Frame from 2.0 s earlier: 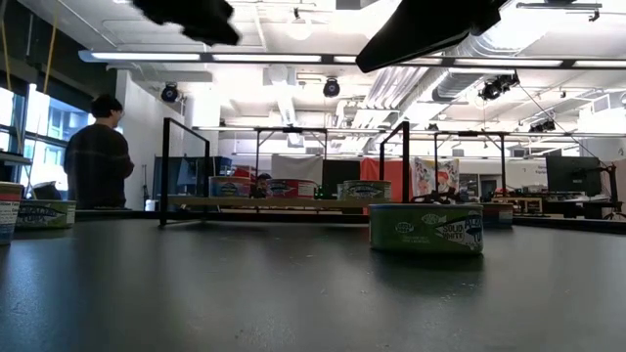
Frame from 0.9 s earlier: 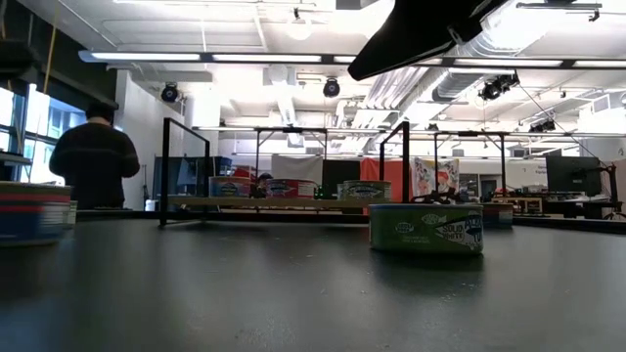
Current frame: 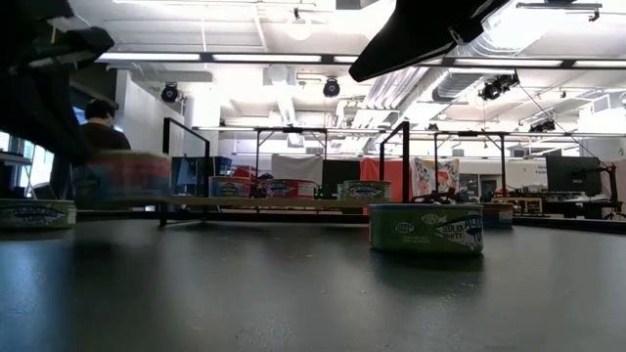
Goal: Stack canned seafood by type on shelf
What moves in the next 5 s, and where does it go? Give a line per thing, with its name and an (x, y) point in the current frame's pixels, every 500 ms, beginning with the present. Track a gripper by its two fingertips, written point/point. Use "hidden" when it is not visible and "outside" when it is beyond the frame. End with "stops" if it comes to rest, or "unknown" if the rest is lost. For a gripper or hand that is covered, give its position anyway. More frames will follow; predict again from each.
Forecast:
blue and pink salmon can: (122, 178) (193, 146) (207, 167) (218, 185) stops
green albacore tuna can: (426, 229) (426, 229) (426, 229) (426, 229) (426, 229) (426, 229) (426, 229) (426, 229) (424, 229) (411, 226) (377, 223)
left gripper: (83, 161)/(95, 155) (167, 135)/(177, 131) (189, 158)/(197, 154) (206, 172)/(212, 169) (201, 148)/(210, 147) (180, 125)/(187, 124) (154, 104)/(159, 100) (141, 89)/(145, 84) (149, 86)/(153, 80) stops
right gripper: (356, 80)/(349, 71) (356, 80)/(349, 71) (356, 80)/(349, 71) (356, 80)/(349, 71) (356, 80)/(349, 71) outside outside outside (483, 230)/(460, 207) (447, 225)/(434, 208) (392, 214)/(388, 204)

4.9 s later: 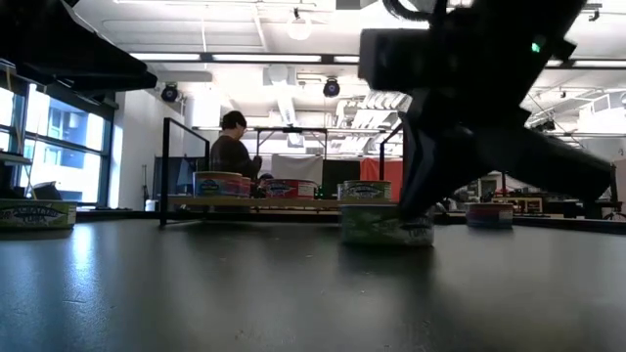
green albacore tuna can: (387, 225) (334, 216) (307, 196) (307, 225) (302, 224) (311, 207) (319, 189) (323, 190) (322, 218) (316, 205) (309, 181)
left gripper: (153, 84)/(156, 78) (151, 84)/(155, 78) (150, 84)/(154, 78) (147, 104)/(151, 98) (150, 122)/(154, 115) (151, 117)/(155, 110) (153, 112)/(157, 105) (154, 110)/(158, 102) (154, 110)/(158, 102) (156, 110)/(160, 102) (160, 111)/(164, 103)
right gripper: (405, 217)/(400, 207) (342, 202)/(339, 193) (301, 154)/(298, 149) (304, 169)/(297, 161) (304, 234)/(303, 203) (310, 201)/(307, 180) (315, 169)/(312, 157) (318, 168)/(315, 159) (317, 213)/(317, 198) (307, 206)/(308, 191) (294, 186)/(295, 172)

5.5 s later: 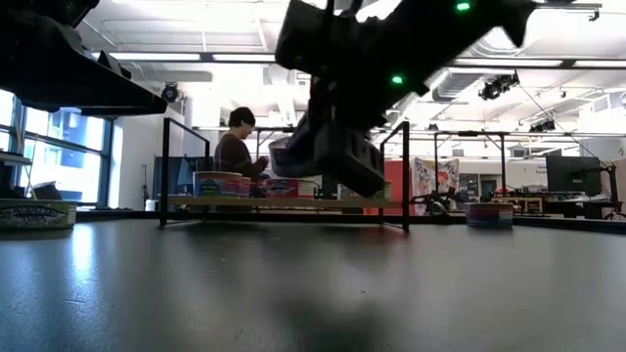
green albacore tuna can: (301, 156) (322, 120) (349, 155) (360, 167) (356, 178) stops
green albacore tuna can: (34, 215) (34, 215) (34, 215) (34, 215) (34, 215) (34, 215) (34, 215) (34, 215) (30, 215) (33, 215) (97, 216)
left gripper: (163, 111)/(167, 104) (163, 111)/(167, 104) (163, 111)/(167, 104) (163, 111)/(167, 104) (163, 111)/(167, 104) (163, 111)/(167, 104) (124, 136)/(129, 130) (84, 160)/(90, 156) (70, 191)/(76, 189) (69, 196)/(73, 193) (106, 193)/(110, 190)
right gripper: (282, 166)/(283, 154) (308, 118)/(308, 112) (334, 155)/(339, 150) (346, 163)/(352, 158) (344, 170)/(352, 167) (299, 122)/(309, 118) (300, 134)/(304, 130) (301, 147)/(298, 141) (295, 136)/(289, 130) (291, 127)/(284, 119) (291, 128)/(284, 120)

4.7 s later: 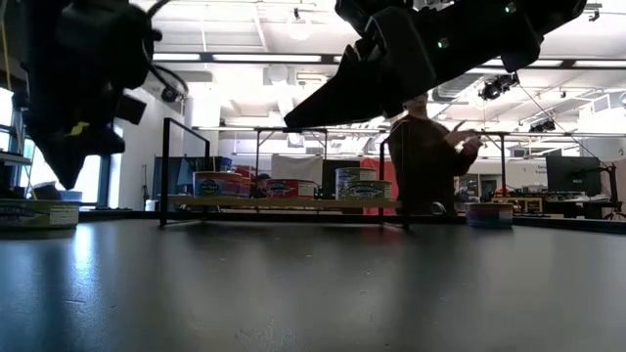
green albacore tuna can: (37, 215) (137, 217) (202, 219) (258, 220) (305, 215) (341, 208) (356, 209) (353, 197) (362, 224) (366, 223) (363, 195)
left gripper: (67, 189)/(71, 187) (132, 195)/(136, 192) (178, 187)/(182, 183) (219, 175)/(224, 170) (233, 165)/(237, 160) (229, 158)/(233, 152) (230, 157)/(235, 152) stops
right gripper: (291, 127)/(284, 119) (291, 128)/(284, 120) (283, 163)/(278, 150) (271, 207)/(270, 187) (297, 213)/(296, 197) (342, 198)/(339, 189) (363, 189)/(358, 180) (358, 159)/(351, 151) (363, 183)/(355, 170) (369, 223)/(364, 205) (359, 193)/(358, 181)

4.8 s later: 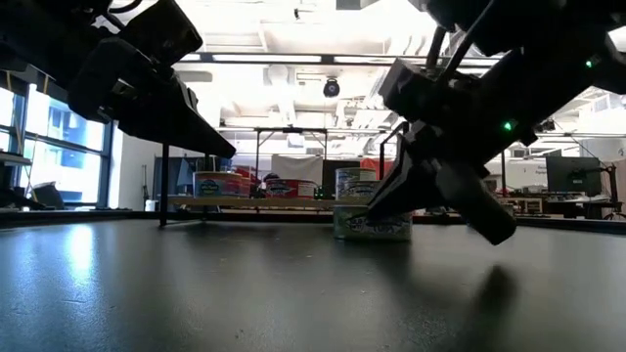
green albacore tuna can: (373, 222) (349, 154) (352, 151) (364, 164) (367, 166) stops
left gripper: (231, 157)/(236, 152) (235, 149)/(240, 143) (237, 146)/(242, 140) (237, 146)/(242, 140) (231, 137)/(236, 132) (222, 123)/(226, 118) (212, 108)/(216, 104) (214, 84)/(217, 77) (232, 97)/(236, 91) (251, 100)/(255, 93) (246, 93)/(250, 86)
right gripper: (369, 219)/(368, 206) (345, 154)/(342, 143) (345, 149)/(346, 141) (354, 160)/(359, 154) (349, 149)/(353, 142) (337, 131)/(337, 119) (324, 112)/(320, 96) (408, 71)/(402, 61) (513, 154)/(506, 149) (500, 183)/(494, 180) (488, 207)/(481, 203)

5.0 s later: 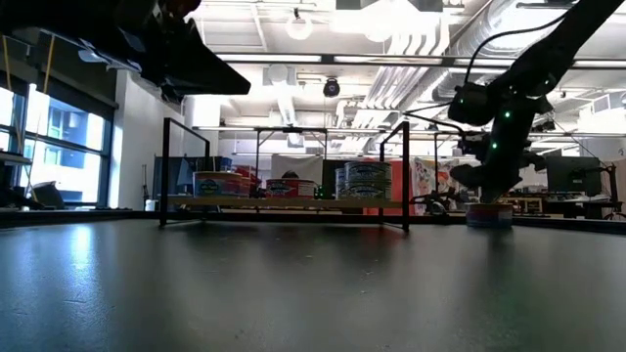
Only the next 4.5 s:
blue and pink salmon can: (489, 215) (444, 218) (398, 220) (259, 217) (259, 217) (261, 217) (268, 217) (267, 210) (249, 190) (225, 198)
left gripper: (246, 93)/(250, 86) (244, 88)/(247, 81) (241, 84)/(245, 76) (211, 61)/(215, 54) (185, 44)/(189, 38) (205, 142)/(217, 132) (232, 215)/(247, 189) (243, 197)/(250, 187) (236, 167)/(243, 160) (242, 115)/(247, 111)
right gripper: (488, 207)/(481, 203) (449, 202)/(443, 198) (411, 198)/(404, 193) (257, 119)/(251, 115) (328, 66)/(317, 59) (358, 157)/(352, 153) (339, 176)/(334, 171) stops

